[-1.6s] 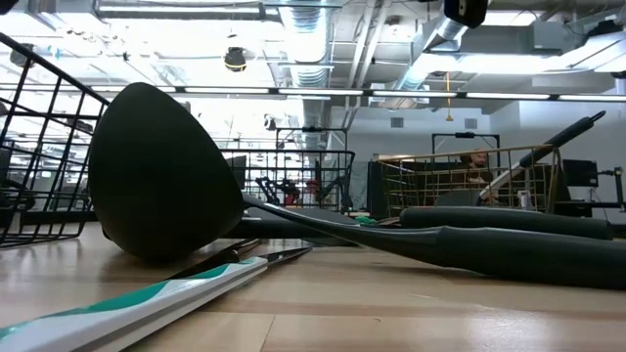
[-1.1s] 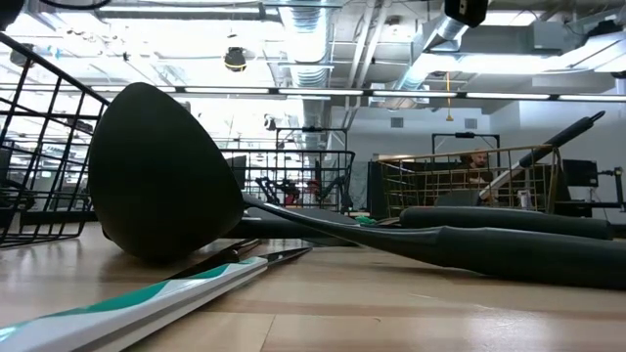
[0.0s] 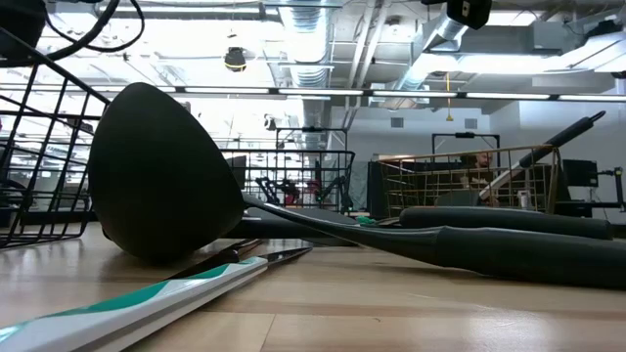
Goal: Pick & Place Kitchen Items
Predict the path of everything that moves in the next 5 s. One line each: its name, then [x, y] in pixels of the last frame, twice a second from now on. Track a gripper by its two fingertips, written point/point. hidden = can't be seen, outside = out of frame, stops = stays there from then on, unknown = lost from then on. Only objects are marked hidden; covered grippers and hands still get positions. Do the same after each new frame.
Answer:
robot's right gripper: outside/[423, 0] outside/[423, 0] outside/[423, 0] outside outside outside outside/[469, 23] [457, 30]/[460, 56] [431, 153]/[437, 161] [393, 160]/[409, 178] [394, 227]/[415, 231]

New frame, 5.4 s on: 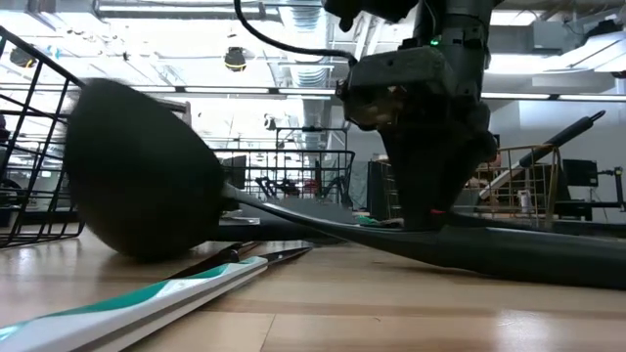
grey serving spoon with black handle: [440, 223] [434, 218] [434, 219] [434, 220] [434, 220] [429, 219] [424, 210] [401, 96] hidden hidden hidden
large black ladle: [268, 205] [262, 201] [260, 201] [258, 200] [258, 200] [256, 200] [259, 201] [263, 202] stops
robot's right gripper: [413, 233]/[421, 234] [391, 132]/[391, 132] [382, 41]/[382, 42] [371, 140]/[392, 158] [387, 173]/[407, 187] [402, 241]/[419, 244] [411, 240]/[418, 240] [382, 107]/[390, 118] outside outside outside

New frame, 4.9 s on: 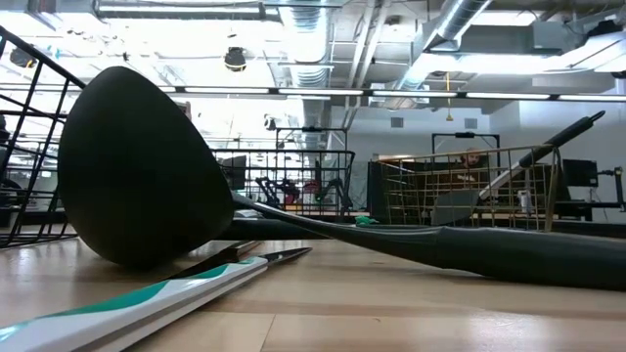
grey serving spoon with black handle: hidden [469, 14] [499, 94] [495, 131] [485, 186] stops
robot's right gripper: outside [452, 17]/[458, 25] [491, 99]/[499, 102] [486, 138]/[493, 139] [490, 156]/[502, 156] [469, 105]/[483, 111] [485, 30]/[498, 46] [484, 25]/[495, 41] stops

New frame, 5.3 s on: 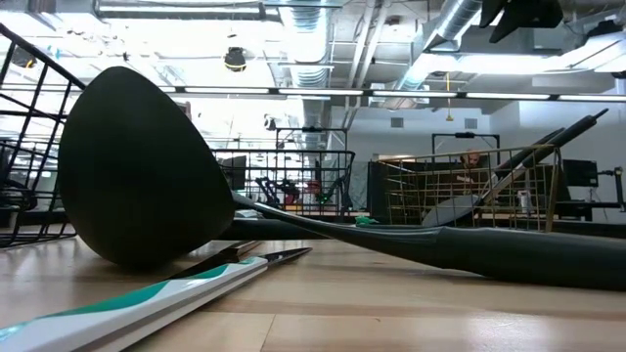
black slotted spatula: [4, 171] [18, 70] [27, 27] hidden hidden hidden hidden [127, 2] [121, 2] [212, 12] [370, 29]
robot's right gripper: [482, 29]/[491, 42] [482, 29]/[490, 42] [482, 29]/[490, 42] [482, 29]/[490, 41] [482, 29]/[490, 42] [464, 18]/[472, 33] outside/[368, 6] outside outside outside [365, 24]/[365, 24]

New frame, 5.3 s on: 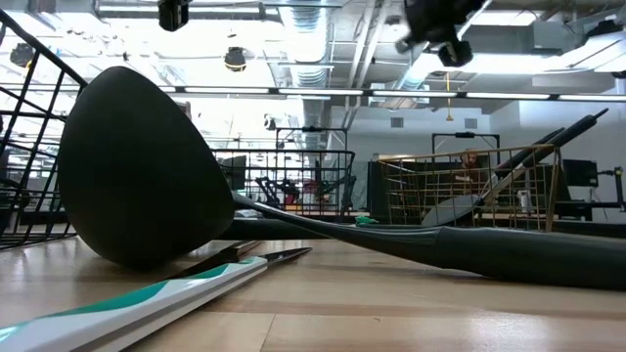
black slotted spatula: [465, 39] [471, 72] [472, 125] [485, 159] [483, 184] stops
robot's left gripper: outside outside outside outside outside outside [260, 67]/[237, 19] [265, 85]/[233, 43] [275, 126]/[246, 89] [270, 187]/[238, 164] [254, 206]/[209, 196]
robot's right gripper: [405, 43]/[405, 43] [429, 93]/[429, 93] [436, 135]/[436, 135] [452, 156]/[456, 158] [433, 129]/[444, 134] outside/[465, 10] outside outside outside outside outside

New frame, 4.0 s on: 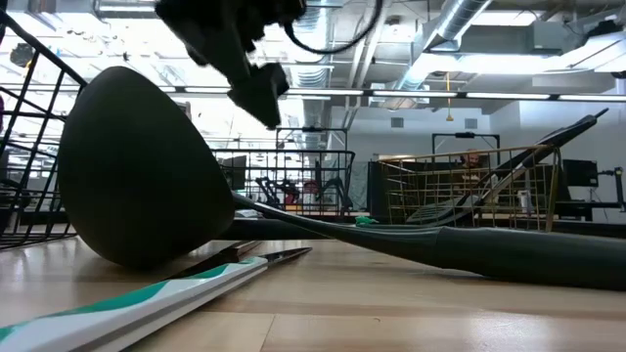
large black ladle: [264, 202] [263, 203] [263, 204] [264, 198] [274, 161] [210, 15] hidden hidden hidden [68, 5] [68, 16]
robot's left gripper: [275, 126]/[246, 89] [270, 187]/[238, 164] [254, 206]/[209, 196] [230, 227]/[209, 225] [260, 165]/[257, 162] outside outside outside outside outside outside

